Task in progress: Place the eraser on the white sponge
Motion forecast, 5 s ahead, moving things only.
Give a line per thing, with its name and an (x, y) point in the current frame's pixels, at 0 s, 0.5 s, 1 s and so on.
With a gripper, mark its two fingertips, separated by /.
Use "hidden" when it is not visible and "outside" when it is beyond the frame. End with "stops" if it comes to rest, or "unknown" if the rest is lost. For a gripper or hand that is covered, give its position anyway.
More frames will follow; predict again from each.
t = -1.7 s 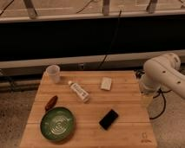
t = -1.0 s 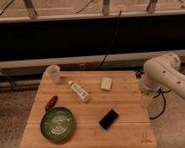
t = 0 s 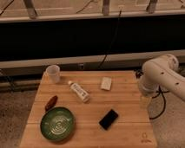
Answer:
robot's right gripper: (142, 107)/(136, 86) (135, 110)/(129, 90) (134, 113)/(125, 93) (131, 116)/(121, 97) (129, 119)/(117, 100) (126, 122)/(112, 104) (123, 125)/(108, 109) (121, 126)/(105, 111) (120, 127)/(103, 113) (119, 128)/(103, 114) (119, 128)/(103, 114)

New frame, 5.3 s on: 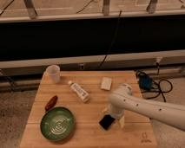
black rectangular eraser: (109, 119) (109, 119) (111, 122) (111, 120) (112, 117) (113, 112) (113, 107) (113, 100) (111, 94) (111, 90) (110, 87)
robot's right gripper: (119, 128)/(103, 115) (119, 127)/(103, 116) (114, 125)/(106, 119) (111, 121)/(110, 120) (112, 118)/(111, 117) (113, 113)/(112, 112) (114, 107)/(112, 106) (113, 101)/(112, 100) (112, 95)/(111, 94) (111, 91)/(110, 91) (111, 89)/(110, 88)

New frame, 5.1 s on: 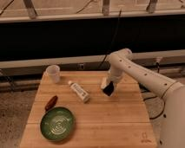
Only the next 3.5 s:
robot's right gripper: (111, 88)/(110, 88) (110, 86)/(109, 86) (110, 85)/(109, 85) (109, 85)/(109, 85) (109, 86)/(108, 85) (112, 88)/(106, 84) (113, 89)/(104, 82) (115, 89)/(103, 82)

